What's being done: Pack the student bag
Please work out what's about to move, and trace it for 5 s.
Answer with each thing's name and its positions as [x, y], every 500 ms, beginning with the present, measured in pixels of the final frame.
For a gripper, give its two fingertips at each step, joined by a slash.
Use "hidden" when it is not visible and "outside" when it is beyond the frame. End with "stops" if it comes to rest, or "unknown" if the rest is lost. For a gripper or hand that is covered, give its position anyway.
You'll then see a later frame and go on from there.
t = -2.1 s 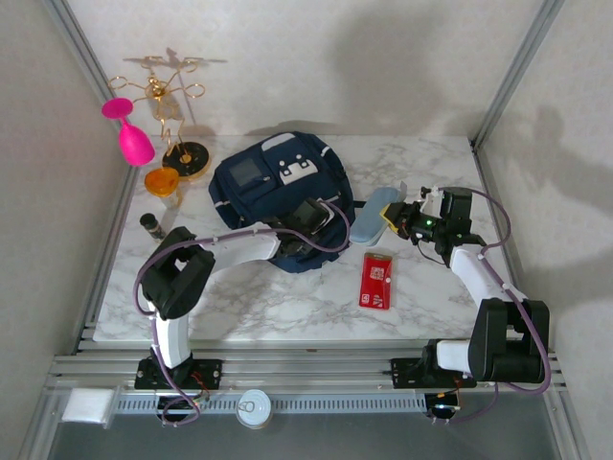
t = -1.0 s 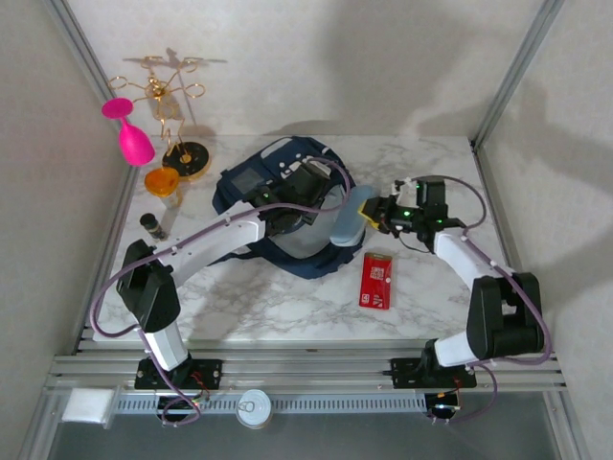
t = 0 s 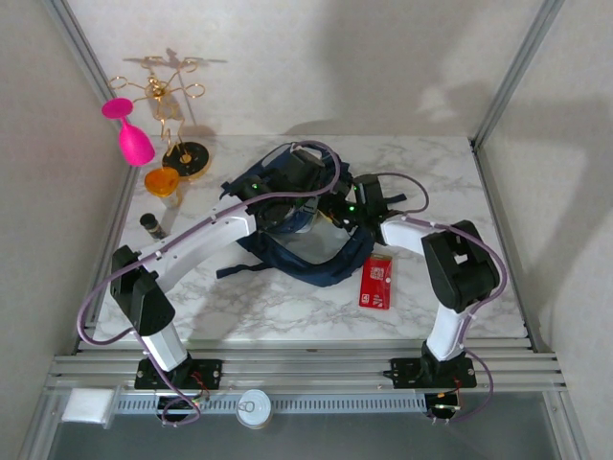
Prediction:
navy blue backpack: [300, 215] [299, 215] [297, 215] [300, 215] [305, 214] [310, 209] [314, 205] stops
robot's left gripper: [307, 187]/[307, 187] [309, 190]/[310, 190] [315, 199]/[316, 199] [321, 196]/[321, 196] [339, 195]/[340, 195] [330, 191]/[343, 185] [252, 235]/[265, 225] [250, 236]/[261, 226] stops
robot's right gripper: [317, 206]/[322, 212] [309, 206]/[311, 209] [342, 218]/[348, 222] [300, 224]/[301, 224] [377, 208]/[382, 213] [378, 206]/[389, 212] [298, 249]/[314, 249] [288, 240]/[302, 242] [308, 246]/[316, 247] [288, 243]/[300, 244] [291, 241]/[299, 240]

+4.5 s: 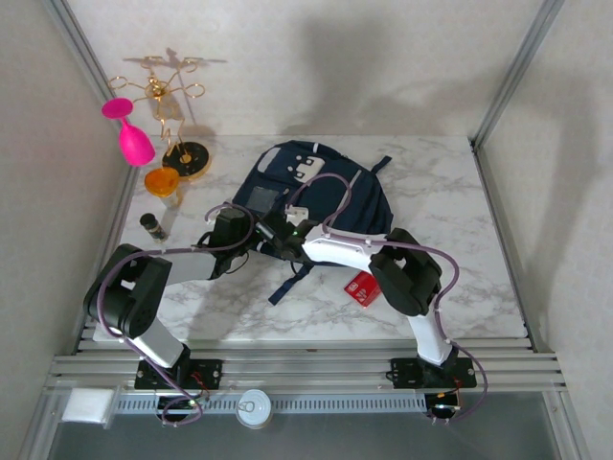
navy blue backpack: [313, 203] [313, 203] [313, 203] [314, 200] [316, 198] [314, 196] [309, 197] [306, 197] [302, 198] [299, 201] [300, 203]
robot's left gripper: [249, 234]/[259, 223] [249, 234]/[259, 223] [249, 232]/[259, 221] [250, 214]/[260, 204] [281, 231]/[290, 220] [299, 225]/[299, 225] [274, 211]/[276, 209] [303, 240]/[310, 228] [303, 236]/[303, 236] [247, 221]/[247, 221] [284, 242]/[291, 227]
robot's right gripper: [288, 243]/[300, 244] [291, 241]/[299, 240] [293, 239]/[294, 239] [321, 250]/[322, 250] [316, 251]/[317, 251] [315, 248]/[316, 248] [328, 243]/[328, 243] [324, 246]/[324, 246] [324, 246]/[324, 246] [327, 241]/[328, 241] [319, 247]/[320, 247]

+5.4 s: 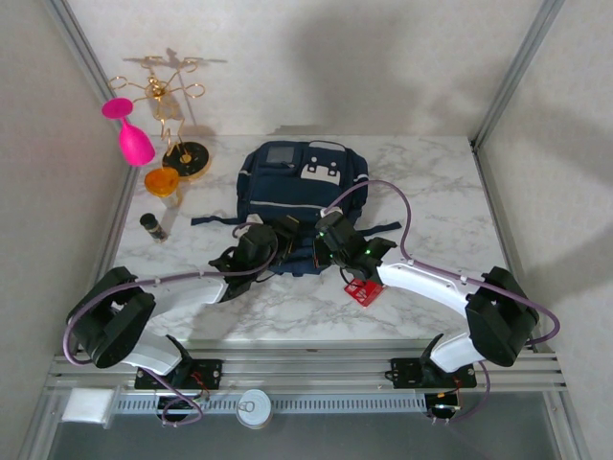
robot's left gripper: [290, 236]/[295, 222] [282, 230]/[283, 229] [257, 231]/[265, 220] [285, 246]/[292, 230] [291, 238]/[291, 238] [279, 240]/[279, 240] [276, 239]/[276, 239] [270, 246]/[278, 238] [250, 238]/[262, 227] [251, 236]/[263, 225] [259, 227]/[272, 219]
robot's right gripper: [319, 246]/[319, 246] [331, 241]/[331, 241] [320, 242]/[320, 242] [320, 243]/[320, 243] [323, 243]/[324, 243] [339, 227]/[340, 227] [343, 224]/[343, 224] [353, 214]/[370, 214] [324, 201]/[347, 202] [314, 219]/[328, 219] [319, 218]/[319, 218]

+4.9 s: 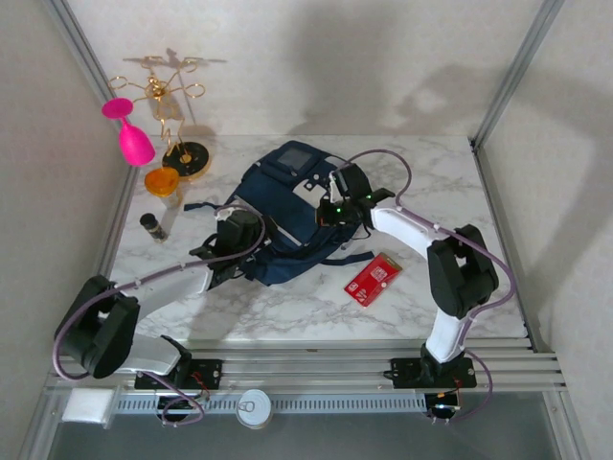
navy blue backpack: [292, 210] [293, 209] [294, 209] [294, 209] [292, 209] [291, 209] [292, 209] [292, 209] [292, 208] [306, 209] [309, 210]
robot's left gripper: [257, 231]/[270, 223] [256, 212]/[272, 205] [268, 238]/[284, 230] [296, 246]/[309, 241] [297, 247]/[307, 238] [291, 240]/[301, 227] [282, 251]/[291, 242] [279, 247]/[289, 239] [275, 244]/[285, 236] [270, 221]/[283, 212] [290, 231]/[304, 224]
robot's right gripper: [319, 219]/[319, 219] [320, 216]/[320, 216] [320, 213]/[321, 214] [321, 213]/[322, 213] [314, 215]/[315, 215] [312, 214]/[312, 214] [308, 206]/[309, 206] [307, 213]/[319, 216] [307, 214]/[309, 214] [315, 209]/[316, 210] [315, 208]/[315, 208]

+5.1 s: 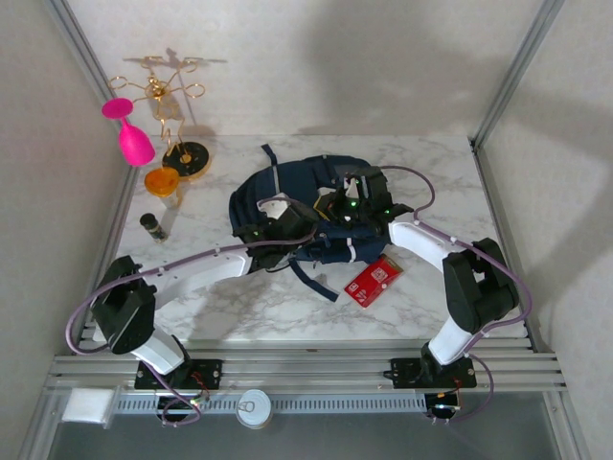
navy blue backpack: [309, 210] [309, 210] [309, 210] [309, 210] [309, 210] [310, 210] [313, 209] [317, 207] [313, 208] [281, 210] [291, 216]
robot's left gripper: [291, 231]/[307, 223] [288, 230]/[304, 222] [269, 238]/[284, 230] [277, 234]/[292, 229] [279, 231]/[293, 231] [287, 229]/[288, 229] [284, 232]/[284, 232] [306, 235]/[306, 235] [304, 235]/[304, 235] [282, 241]/[282, 241] [279, 246]/[280, 246]
robot's right gripper: [315, 207]/[315, 208] [315, 208]/[316, 208] [315, 207]/[315, 208] [315, 207]/[315, 208] [315, 207]/[316, 207] [316, 207]/[317, 208] [326, 205]/[326, 205] [338, 183]/[352, 195] [321, 212]/[330, 220] [296, 214]/[296, 215] [318, 212]/[319, 212]

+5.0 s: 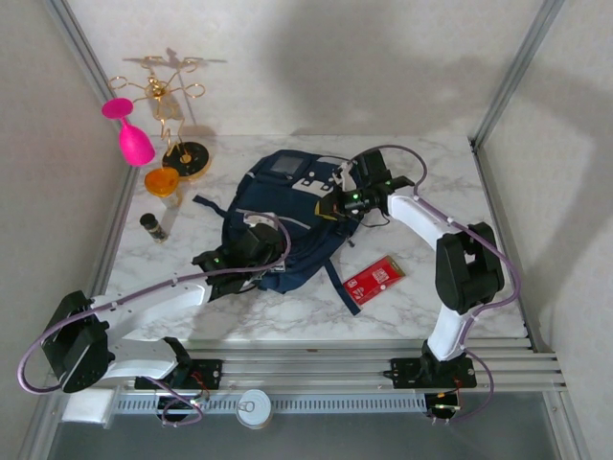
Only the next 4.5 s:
navy blue backpack: [291, 216] [291, 216] [291, 216] [287, 215] [284, 214] [281, 214] [279, 214] [276, 213] [283, 213] [291, 215]
robot's left gripper: [280, 246]/[280, 246] [277, 248]/[277, 248] [278, 250]/[278, 250] [266, 247]/[266, 247] [269, 249]/[269, 249] [272, 250]/[272, 250] [272, 248]/[272, 248] [268, 245]/[268, 245] [257, 245]/[257, 245] [247, 231]/[247, 231]
robot's right gripper: [318, 212]/[319, 212] [311, 222]/[325, 232] [295, 227]/[303, 236] [283, 230]/[284, 230] [315, 212]/[316, 213] [303, 225]/[318, 236] [293, 223]/[303, 233] [294, 225]/[294, 226] [329, 206]/[330, 206] [332, 204]/[332, 205]

